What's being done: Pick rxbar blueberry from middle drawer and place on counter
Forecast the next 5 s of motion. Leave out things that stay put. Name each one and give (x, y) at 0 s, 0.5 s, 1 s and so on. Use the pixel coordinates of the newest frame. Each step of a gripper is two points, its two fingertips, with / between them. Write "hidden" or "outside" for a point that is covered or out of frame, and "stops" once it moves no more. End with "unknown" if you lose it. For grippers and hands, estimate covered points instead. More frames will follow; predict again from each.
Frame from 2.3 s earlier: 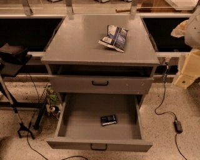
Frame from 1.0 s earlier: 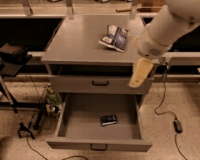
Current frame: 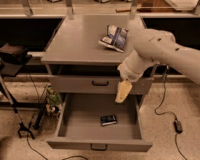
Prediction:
robot gripper: (119, 102)/(118, 68) (122, 113)/(120, 79) (124, 117)/(121, 83) (120, 121)/(117, 89) (114, 124)/(112, 94) (107, 125)/(107, 98) (105, 126)/(106, 99) (106, 127)/(107, 102) (108, 130)/(109, 106) (108, 131)/(109, 108) (109, 132)/(110, 109)

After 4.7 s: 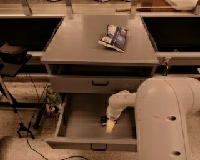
dark blue rxbar blueberry bar: (109, 120) (109, 120) (109, 120) (109, 121) (109, 120) (109, 121) (109, 122) (115, 116) (121, 110) (127, 92) (133, 75)
robot gripper: (108, 132)/(109, 108) (110, 132)/(110, 110) (110, 132)/(111, 111) (111, 127)/(111, 116) (111, 126)/(111, 118) (111, 126)/(112, 119) (111, 127)/(112, 120) (118, 121)/(118, 114) (124, 115)/(124, 108) (130, 98)/(130, 90) (136, 81)/(136, 73)

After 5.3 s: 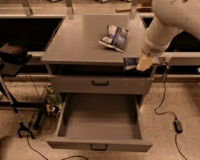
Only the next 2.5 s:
dark blue rxbar blueberry bar: (137, 64) (141, 50) (141, 41) (139, 42) (137, 42) (136, 48)
robot gripper: (141, 70)/(140, 62) (144, 56)/(143, 48) (145, 47)/(144, 39) (142, 48)/(142, 40) (139, 48)/(139, 41) (137, 51)/(138, 43)

